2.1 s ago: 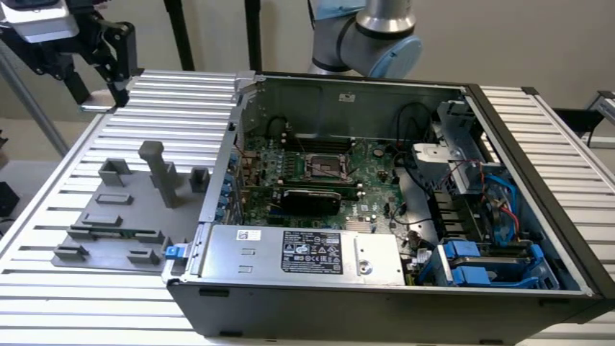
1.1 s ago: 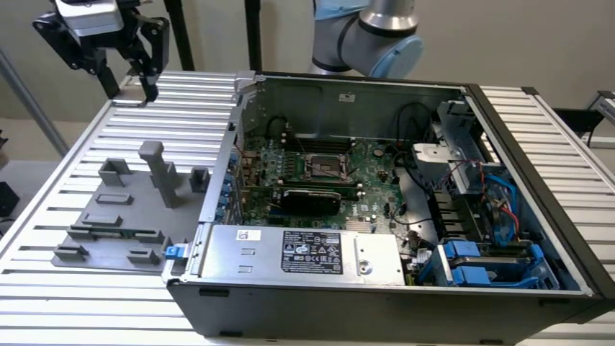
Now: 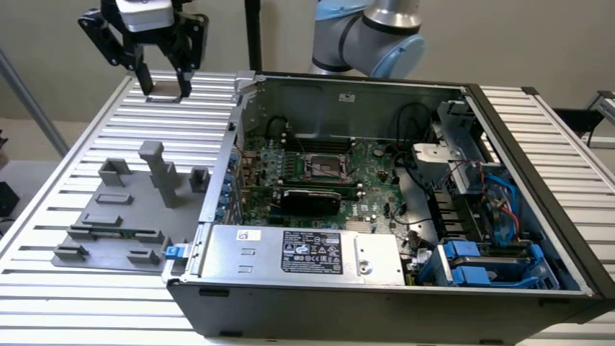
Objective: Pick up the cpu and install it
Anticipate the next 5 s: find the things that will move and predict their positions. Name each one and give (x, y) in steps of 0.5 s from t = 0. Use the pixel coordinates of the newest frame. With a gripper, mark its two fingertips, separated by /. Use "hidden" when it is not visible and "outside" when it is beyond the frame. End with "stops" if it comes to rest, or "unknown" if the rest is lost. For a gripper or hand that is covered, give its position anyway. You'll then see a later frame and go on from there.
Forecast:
square silver CPU chip: (165, 91) (183, 90) (200, 89) (217, 88) (234, 87) (251, 86) (268, 84) (283, 83) (296, 83) (310, 86) (323, 91)
gripper: (189, 97)/(156, 95) (205, 96)/(173, 94) (222, 95)/(190, 94) (239, 94)/(207, 93) (256, 93)/(224, 92) (272, 92)/(241, 90) (287, 90)/(257, 89) (300, 88)/(270, 87) (312, 88)/(284, 87) (326, 91)/(298, 90) (339, 96)/(312, 95)

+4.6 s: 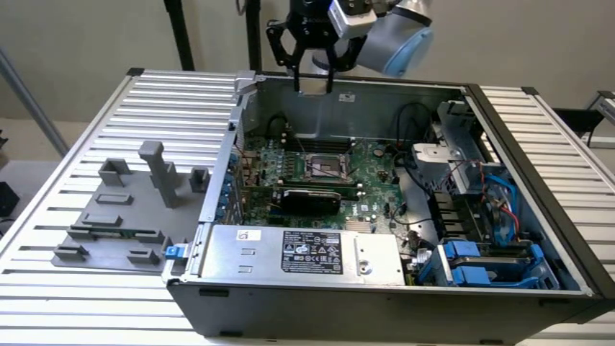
square silver CPU chip: (313, 86) (326, 92) (334, 96) (335, 98) (337, 100) stops
gripper: (328, 92)/(301, 91) (342, 97)/(314, 96) (348, 102)/(322, 101) (351, 106)/(324, 105) (351, 106)/(324, 105) (351, 106)/(324, 105) (351, 106)/(324, 105) (351, 107)/(324, 105) stops

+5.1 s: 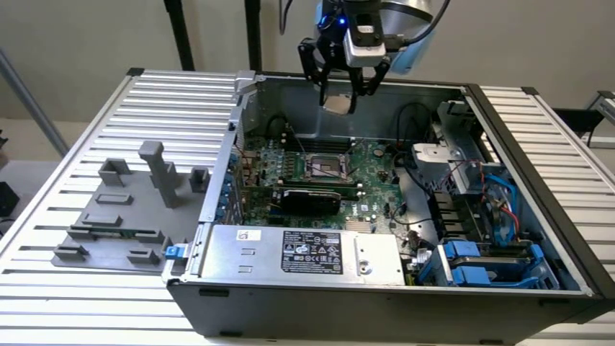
square silver CPU chip: (337, 105) (337, 106) (337, 107) (336, 109) (336, 110) (336, 112) (335, 114) (335, 116) (335, 119) (335, 121) (335, 124)
gripper: (350, 112)/(325, 105) (350, 114)/(325, 106) (349, 115)/(326, 106) (349, 117)/(327, 107) (348, 119)/(327, 108) (347, 122)/(328, 109) (345, 124)/(328, 111) (344, 127)/(329, 113) (343, 130)/(329, 116) (341, 133)/(330, 118) (339, 136)/(331, 120)

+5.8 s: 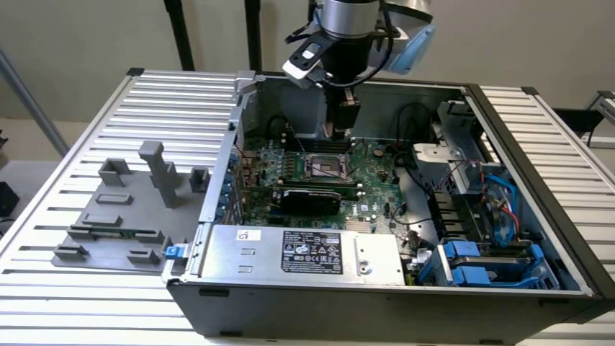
square silver CPU chip: (335, 129) (335, 132) (334, 135) (333, 138) (333, 142) (331, 147) (330, 150) (329, 153) (329, 156) stops
gripper: (337, 140)/(332, 125) (335, 143)/(332, 127) (333, 146)/(333, 130) (333, 149)/(333, 133) (332, 152)/(332, 136) (330, 156)/(330, 140) (329, 160)/(328, 144) (329, 162)/(328, 146) (328, 165)/(327, 149) stops

